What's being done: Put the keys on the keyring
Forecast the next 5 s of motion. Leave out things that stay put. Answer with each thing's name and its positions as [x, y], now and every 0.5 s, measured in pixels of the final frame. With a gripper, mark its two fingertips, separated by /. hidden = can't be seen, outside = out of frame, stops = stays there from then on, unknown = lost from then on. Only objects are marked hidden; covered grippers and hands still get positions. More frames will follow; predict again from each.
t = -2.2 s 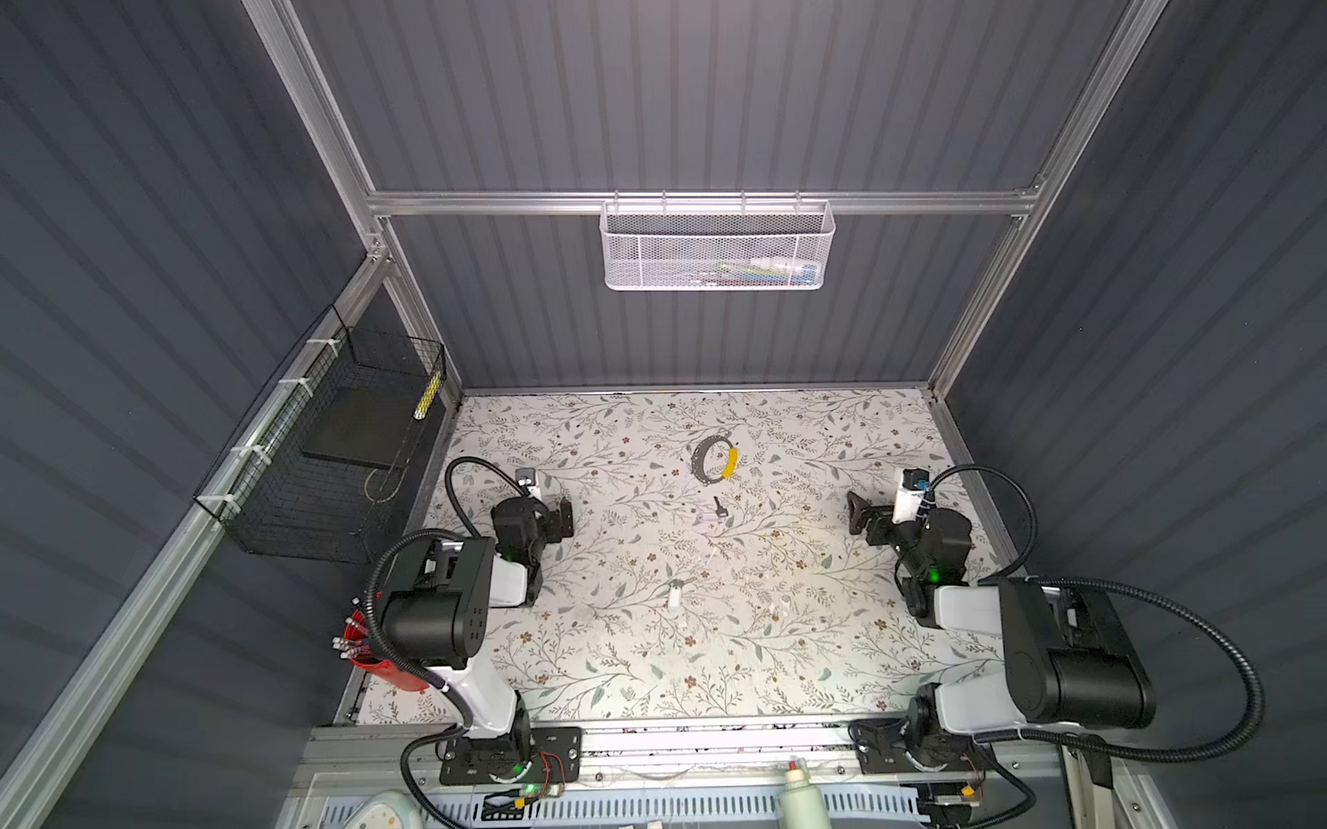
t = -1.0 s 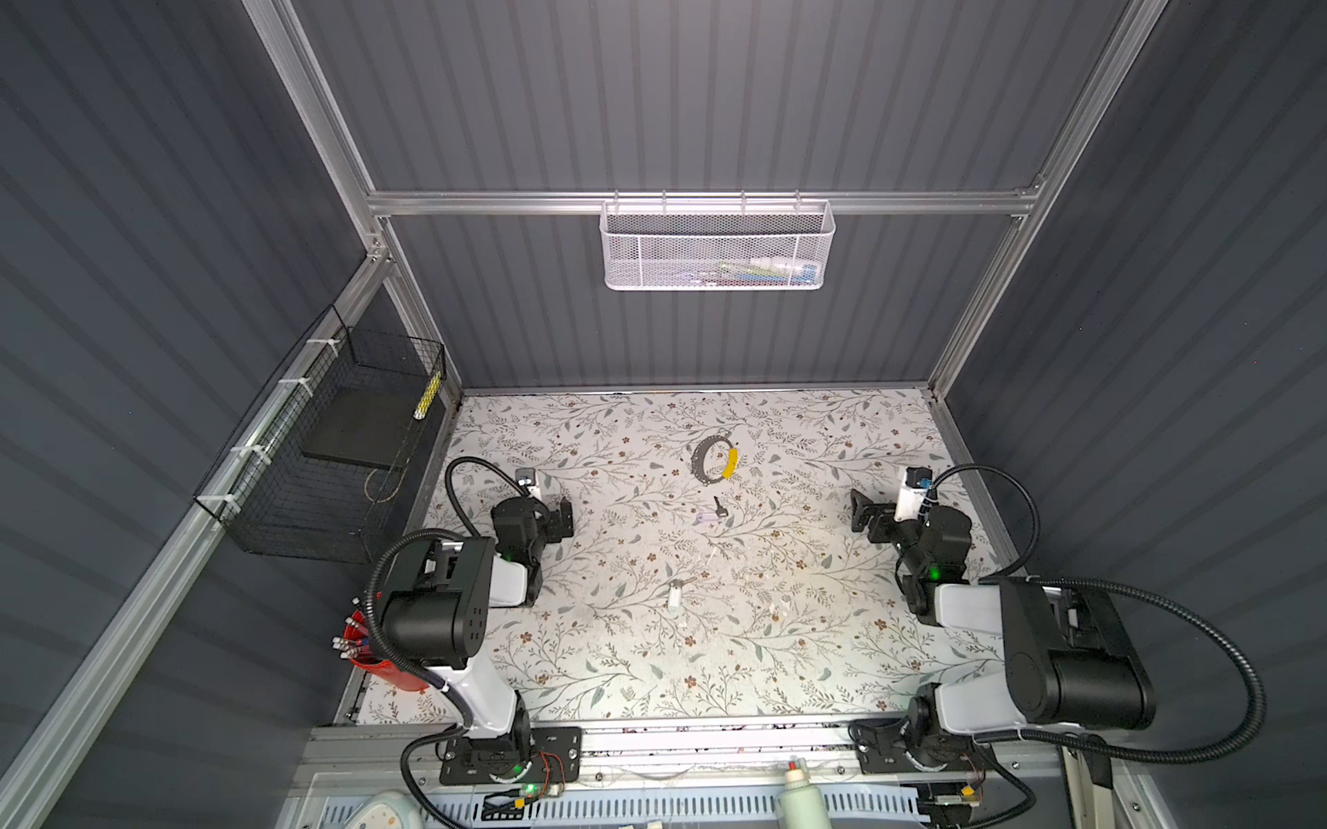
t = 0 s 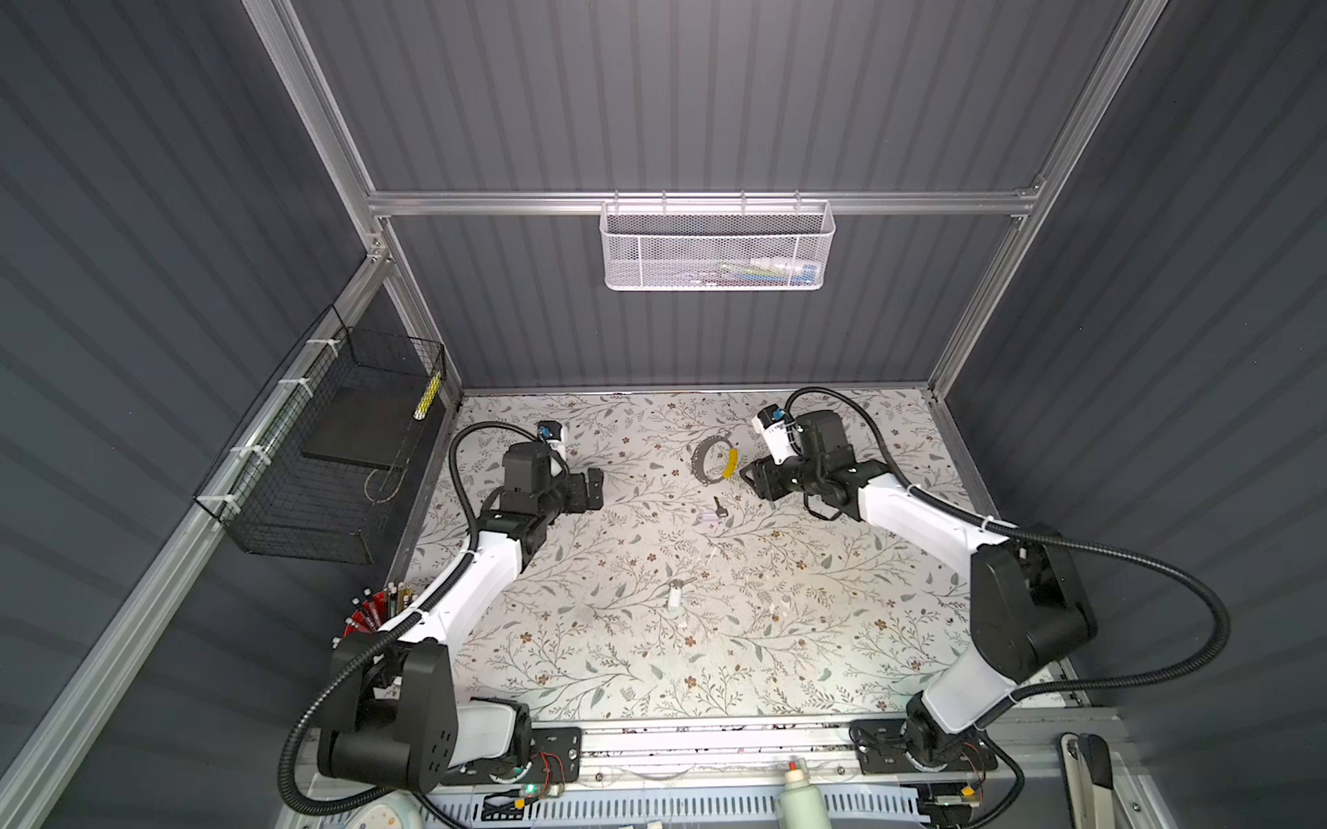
large metal keyring with yellow sleeve: [713, 458] [713, 458] [713, 458] [713, 458] [713, 458] [713, 458] hidden hidden hidden [742, 470] [764, 494]
robot's left gripper: [550, 474]/[599, 474] [561, 479]/[609, 479] [571, 485]/[616, 483] [581, 489]/[624, 488] [582, 489]/[625, 489] [582, 492]/[625, 492] [583, 494]/[626, 494] [583, 493]/[626, 493] [583, 493]/[627, 493] [585, 493]/[628, 493] [594, 498]/[637, 500]
robot's right gripper: [741, 473]/[761, 464] [719, 482]/[734, 478] [706, 466]/[723, 468] [699, 467]/[714, 470] [701, 476]/[715, 478] [705, 476]/[715, 477] [697, 473]/[709, 473] [702, 481]/[711, 482] [707, 482]/[708, 482] [736, 489]/[736, 489] [772, 520]/[773, 520]

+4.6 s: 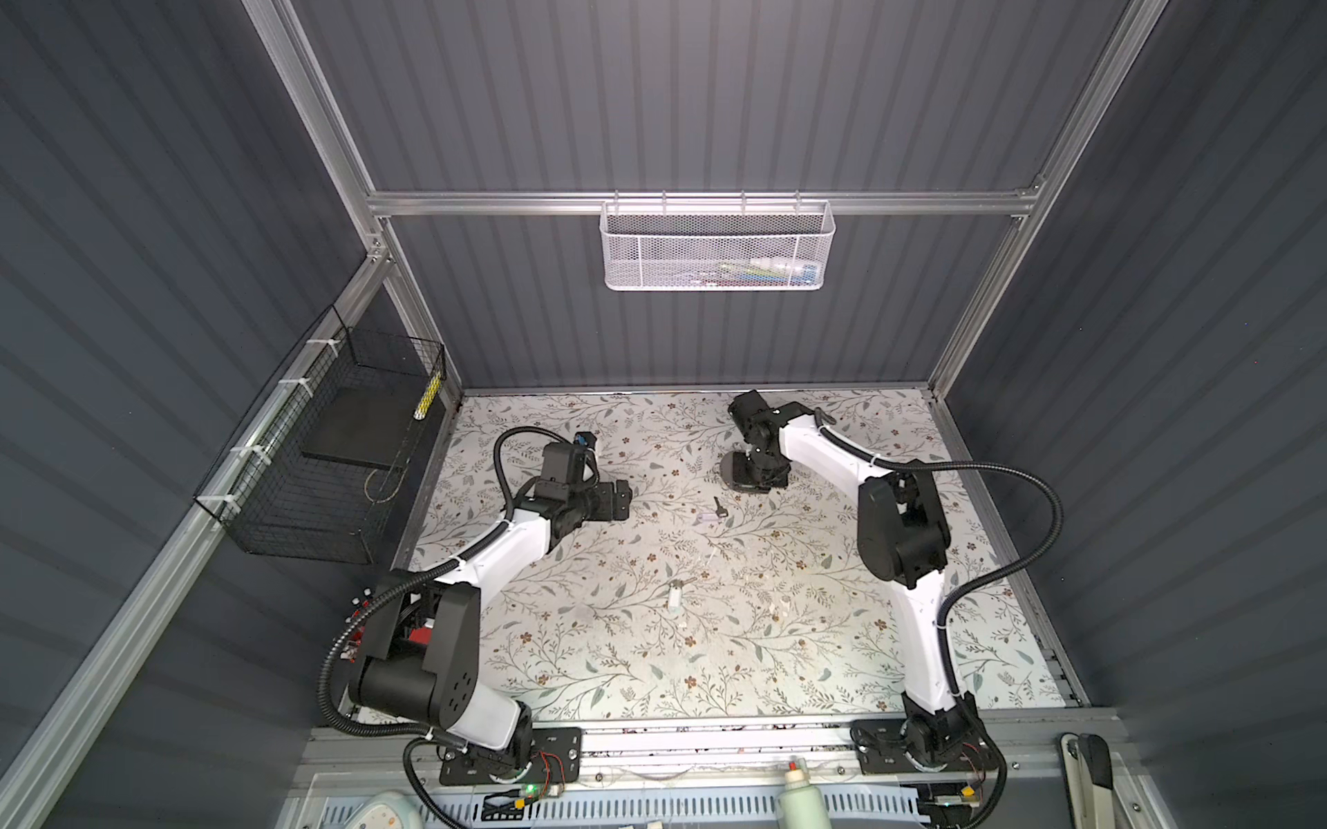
large metal keyring with yellow sleeve: [742, 470] [769, 499] [771, 506] [770, 508] [769, 510] [769, 510] [769, 510] [769, 510] [769, 510] [772, 505] [780, 494]
robot's right gripper: [749, 491]/[749, 491] [772, 525]/[774, 525] [746, 526]/[771, 529] [773, 524]/[781, 508] [776, 533]/[775, 516] [770, 536]/[766, 520] [766, 536]/[762, 519] [768, 541]/[764, 527] [766, 537]/[764, 528] [766, 535]/[765, 533] [762, 525]/[762, 525]

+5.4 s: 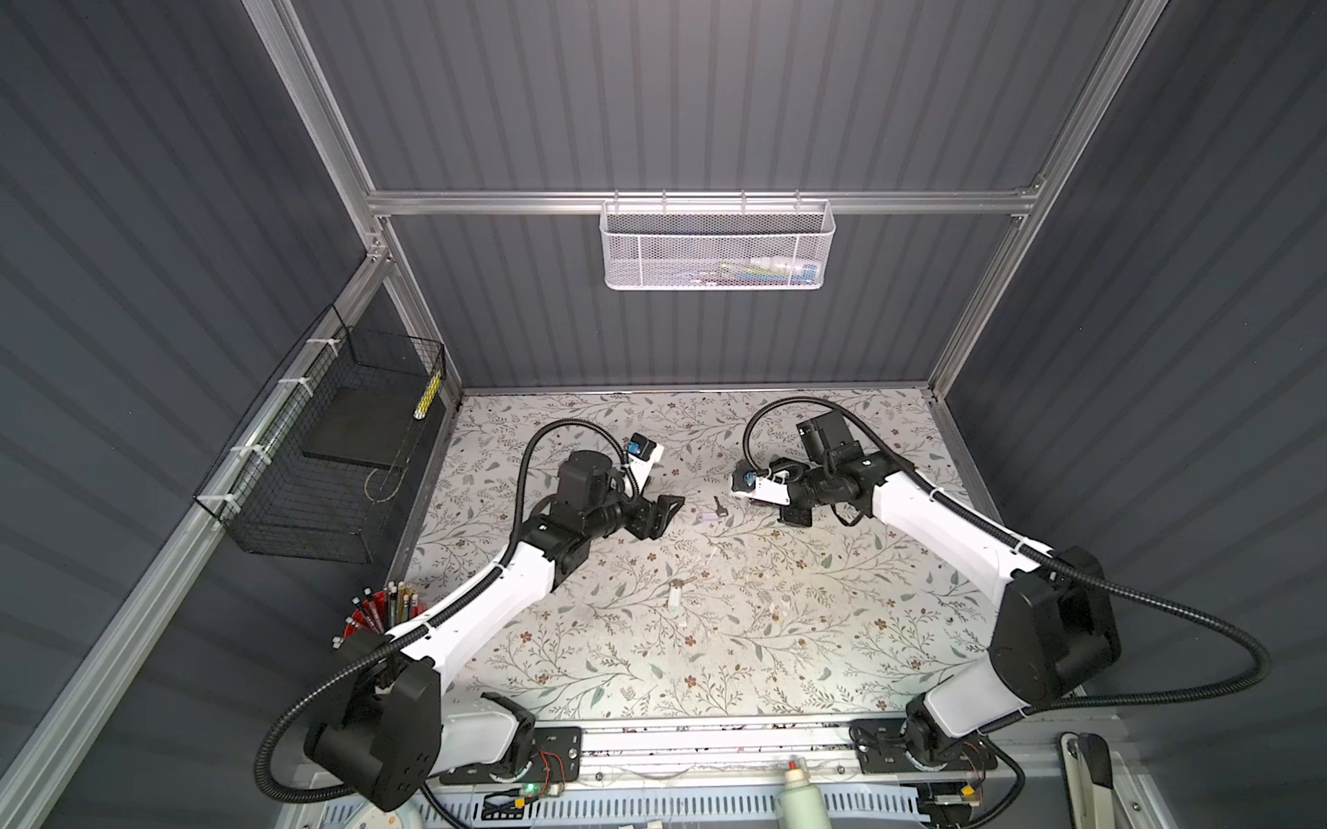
large metal keyring with yellow sleeve: [786, 485] [781, 515] [776, 546] [773, 562] [776, 559] [779, 558] [745, 560] [734, 550] stops
robot's left gripper: [652, 481]/[682, 501] [695, 503]/[711, 533] [659, 510]/[681, 539] [646, 508]/[670, 535] [649, 511]/[672, 538] [653, 514]/[675, 541] [681, 529]/[691, 549] [703, 513]/[709, 528] [708, 507]/[712, 520] [715, 510]/[719, 522] [721, 520]/[722, 524]
robot's right gripper: [753, 503]/[753, 503] [741, 522]/[741, 522] [748, 563]/[748, 562] [741, 570]/[743, 561] [746, 571]/[747, 562] [747, 570]/[747, 570] [744, 536]/[744, 536] [733, 520]/[733, 520] stops

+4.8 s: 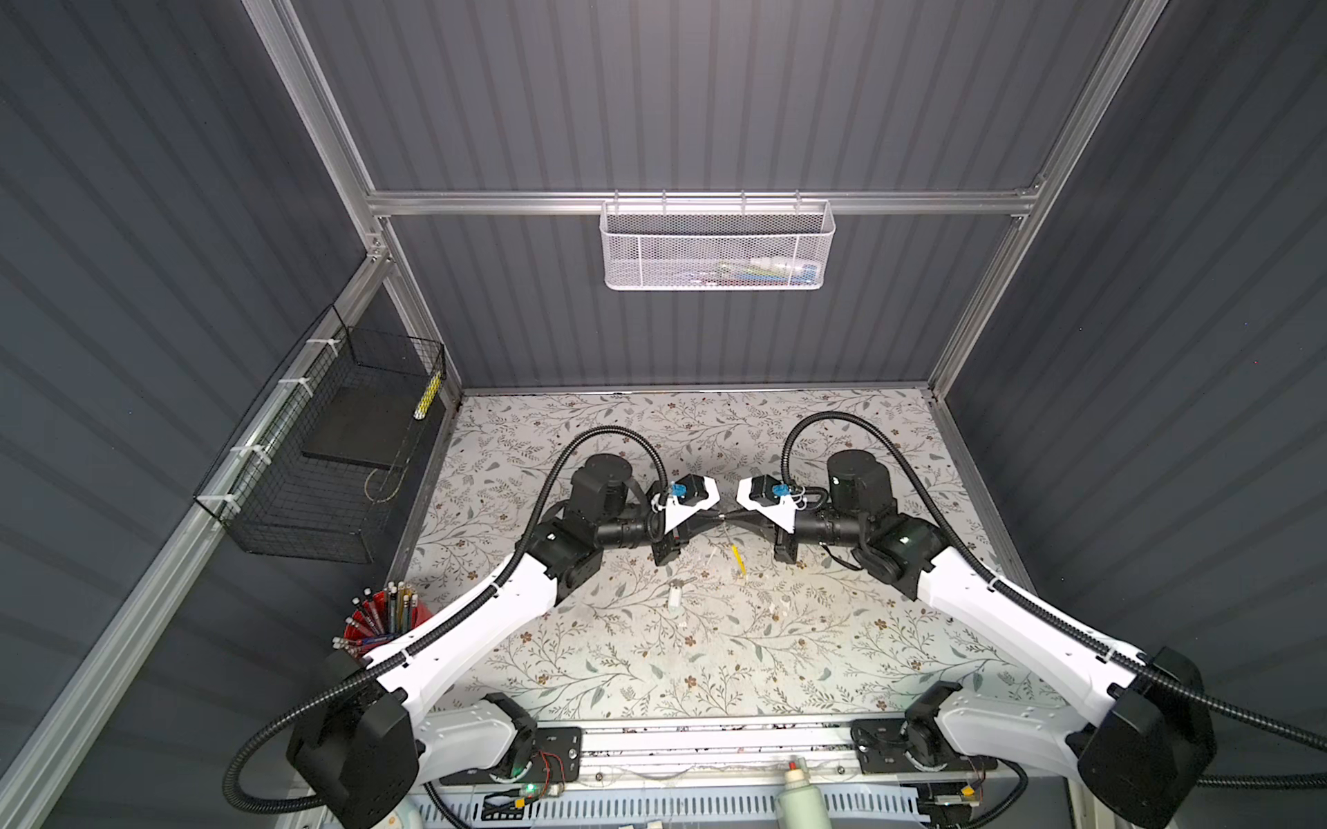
robot's right gripper: [727, 518]/[727, 518] [728, 524]/[730, 515] [747, 516]/[750, 506] [744, 519]/[747, 509] stops

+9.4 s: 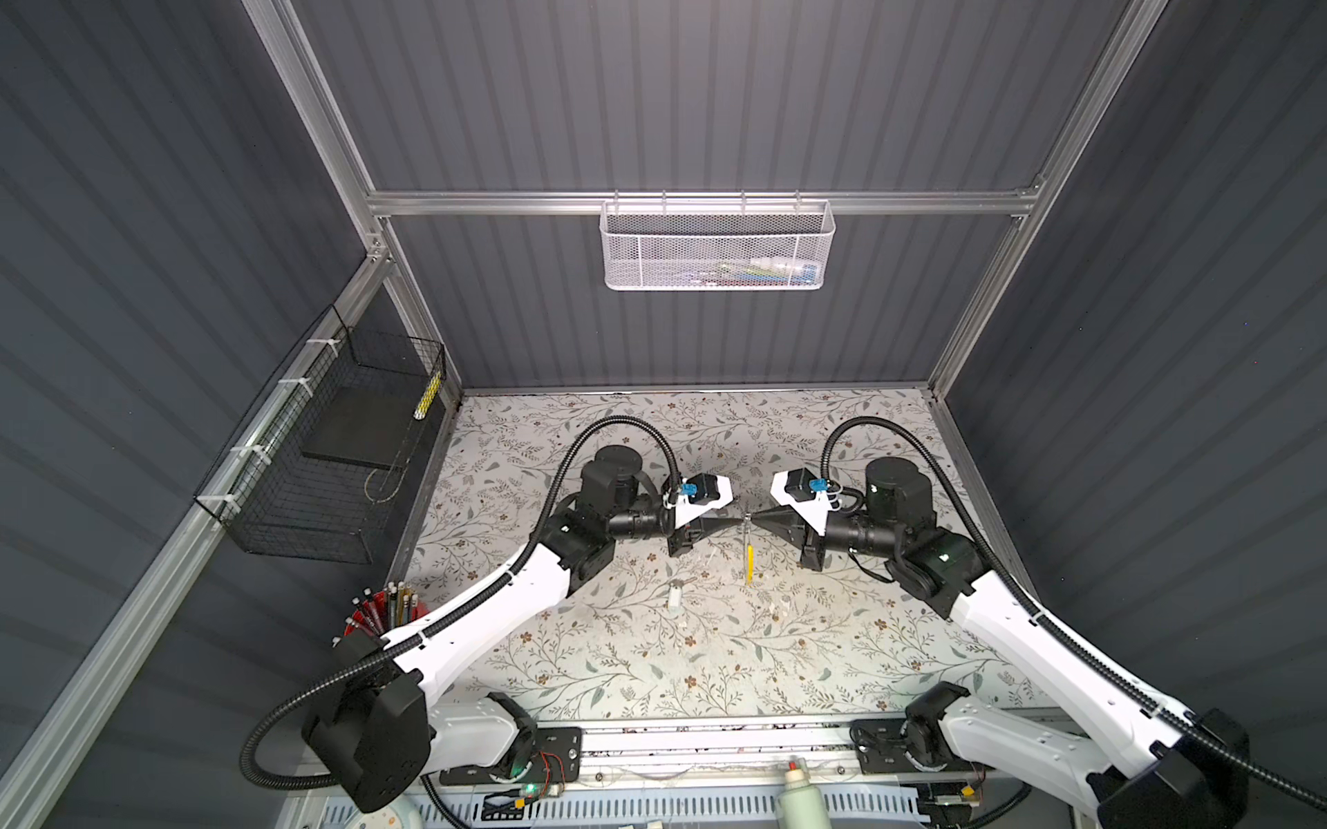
large metal keyring with yellow sleeve: [751, 551] [746, 553] [742, 555] [738, 558] [738, 559] [740, 565] [743, 566] [751, 561] [764, 571] [764, 580] [765, 584]
robot's left gripper: [738, 503]/[741, 520] [734, 508]/[737, 525] [735, 515]/[737, 532] [735, 519]/[736, 532] [736, 525]/[737, 530] [737, 532]/[737, 533] [736, 530]/[737, 540] [703, 524]/[709, 541] [670, 552]/[677, 564] [658, 588]/[664, 596] [667, 582]/[671, 589]
robot's right gripper: [752, 519]/[752, 519] [751, 524]/[751, 524] [752, 522]/[752, 522] [749, 524]/[749, 524] [747, 527]/[747, 527] [745, 532]/[746, 526] [744, 533]/[744, 533] [758, 530]/[758, 530] [774, 538]/[774, 538] [774, 550]/[774, 550] [775, 551]/[775, 551]

